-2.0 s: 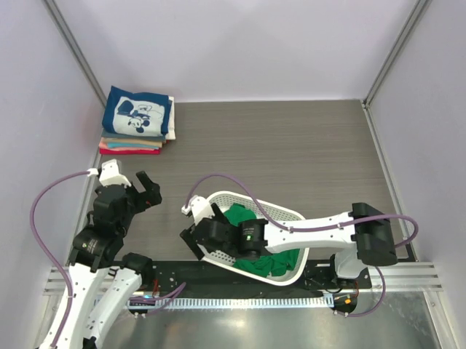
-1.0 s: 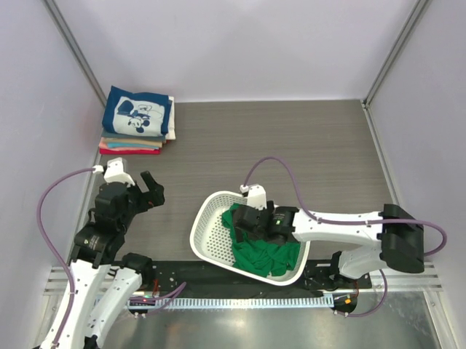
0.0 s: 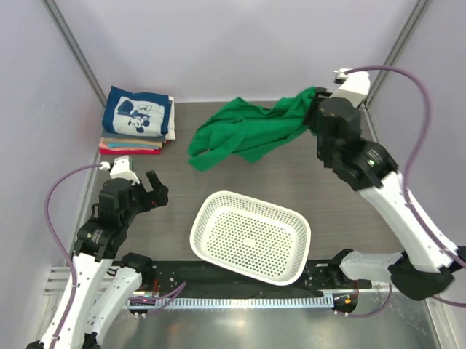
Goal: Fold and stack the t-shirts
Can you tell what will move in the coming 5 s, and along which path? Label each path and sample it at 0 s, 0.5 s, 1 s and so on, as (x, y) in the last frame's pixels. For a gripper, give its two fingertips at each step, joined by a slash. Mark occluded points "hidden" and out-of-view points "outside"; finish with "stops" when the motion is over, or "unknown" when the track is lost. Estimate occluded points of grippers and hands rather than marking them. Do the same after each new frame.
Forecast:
green t-shirt: (251, 129) (268, 153) stops
white perforated basket: (250, 238) (250, 238) (250, 221) (191, 191) (167, 198) (164, 200) (141, 211) (93, 223) (88, 233) (107, 232) (112, 231)
robot's left gripper: (141, 194)/(167, 188) (178, 201)/(201, 199) (201, 209)/(203, 209) (132, 186)/(141, 185) (99, 185)/(130, 180) (117, 200)/(145, 193) (119, 197)/(147, 191) (109, 200)/(137, 190) (109, 200)/(137, 190) (109, 200)/(137, 190) (143, 173)/(166, 168)
robot's right gripper: (312, 105)/(330, 109) (296, 161)/(324, 164) (295, 169)/(322, 172) (284, 182)/(310, 185) (256, 190)/(277, 192) (208, 172)/(222, 172) (194, 203)/(196, 203) (146, 213)/(149, 214) (131, 214)/(144, 217) (158, 227)/(176, 230) (229, 148)/(249, 153)

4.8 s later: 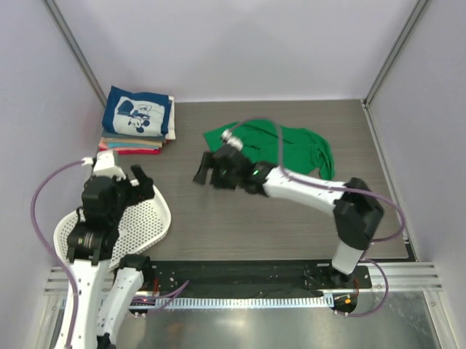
green t-shirt: (268, 153) (268, 153) (268, 153) (268, 153) (268, 153) (274, 155) (285, 160) (284, 163) (284, 163) (282, 161) (262, 151)
robot's left gripper: (126, 185)/(152, 179) (194, 164)/(215, 164) (179, 170)/(202, 168) (157, 185)/(181, 182) (158, 187)/(182, 184) (173, 186)/(194, 184) (207, 173)/(226, 169) (214, 171)/(227, 167) (216, 169)/(224, 167) (217, 165)/(218, 165) (190, 128)/(190, 128)
robot's right gripper: (195, 180)/(215, 183) (285, 140)/(304, 149) (218, 117)/(237, 115) (202, 143)/(219, 137) (213, 137)/(215, 137) (256, 125)/(256, 125) (311, 115)/(311, 116) (314, 140)/(314, 140) (310, 140)/(310, 140) (310, 140)/(310, 140) (336, 111)/(336, 111)

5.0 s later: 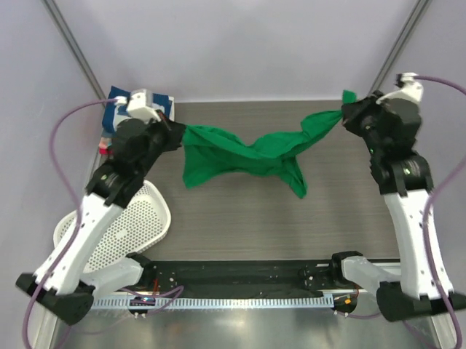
green t-shirt: (261, 150) (301, 187) (287, 190) (276, 177) (273, 168) stops
robot's left gripper: (184, 124)/(184, 124) (121, 135)/(122, 135) (174, 91)/(174, 91) (184, 142)/(201, 134) (193, 169)/(210, 164) (191, 199)/(208, 194) (194, 195)/(207, 191) (195, 197)/(206, 192) (193, 195)/(204, 190) (180, 204)/(191, 197) (184, 207)/(193, 203)
robot's right gripper: (347, 106)/(347, 106) outside (377, 61)/(377, 62) (304, 126)/(325, 130) (295, 117)/(313, 123) (291, 113)/(305, 118) (288, 115)/(301, 120) (263, 85)/(272, 92) (295, 75)/(308, 84) (315, 160)/(331, 172) (311, 166)/(327, 178)

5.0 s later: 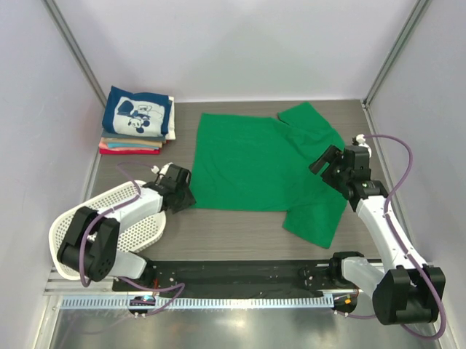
green t-shirt: (273, 167) (273, 167) (271, 162) (269, 160) (269, 159) (269, 159) (268, 161) (265, 161) stops
robot's left gripper: (184, 207)/(193, 203) (190, 203)/(191, 203) (190, 202)/(190, 202) (190, 201)/(190, 201) (190, 201)/(190, 201) (190, 201)/(190, 201) (190, 202)/(190, 202) (181, 197)/(181, 197) (179, 193)/(179, 193) (181, 176)/(181, 176) (184, 163)/(187, 161)
robot's right gripper: (311, 166)/(327, 178) (309, 201)/(325, 216) (295, 201)/(312, 213) (304, 181)/(322, 192) (316, 210)/(325, 218) (320, 198)/(324, 202) (320, 201)/(320, 201) (339, 188)/(339, 188) (338, 186)/(338, 186) (332, 160)/(332, 160) (323, 142)/(331, 148)

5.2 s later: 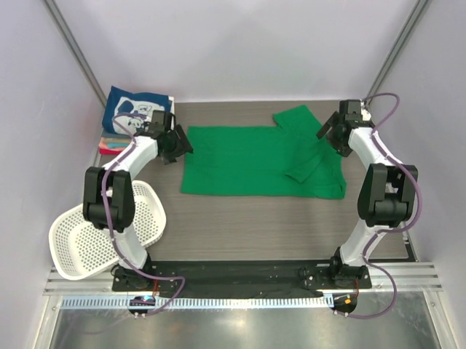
green t-shirt: (265, 157) (265, 157) (265, 157) (264, 160) (262, 177) stops
robot's left gripper: (178, 160)/(192, 152) (179, 195)/(193, 186) (186, 190)/(193, 185) (185, 176)/(185, 176) (182, 208)/(182, 208) (175, 203)/(184, 195) (181, 206)/(190, 199) (186, 205)/(193, 199) (174, 179)/(185, 172) (178, 153)/(189, 147) (177, 151)/(187, 146)
robot's right gripper: (321, 139)/(338, 151) (324, 183)/(337, 196) (331, 189)/(337, 197) (342, 173)/(342, 173) (342, 208)/(342, 208) (340, 175)/(350, 192) (294, 107)/(309, 113) (290, 117)/(303, 119) (290, 120)/(291, 120) stops

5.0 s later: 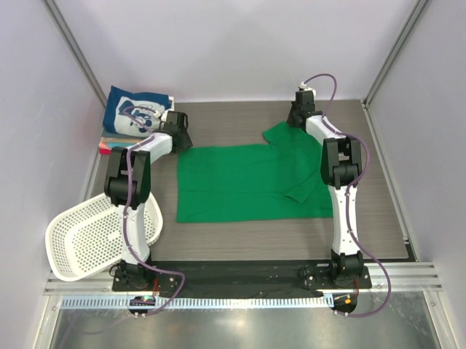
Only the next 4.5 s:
green t-shirt: (262, 179) (262, 179) (262, 179) (262, 180) (261, 185) (261, 190) (261, 192) (261, 192) (260, 191) (247, 179)
robot's left gripper: (177, 150)/(187, 146) (182, 147)/(183, 147) (182, 147)/(182, 147) (180, 143)/(180, 143) (175, 157)/(175, 157) (175, 165)/(175, 165) (177, 168)/(177, 168) (169, 171)/(181, 165) (195, 182)/(207, 179) (211, 202)/(221, 198)
robot's right gripper: (290, 122)/(290, 122) (290, 122)/(290, 122) (288, 129)/(288, 129) (290, 129)/(290, 129) (307, 151)/(307, 151) (321, 167)/(321, 167) (333, 176)/(333, 176) (324, 178)/(339, 190) (299, 184)/(313, 195) (277, 140)/(291, 149)

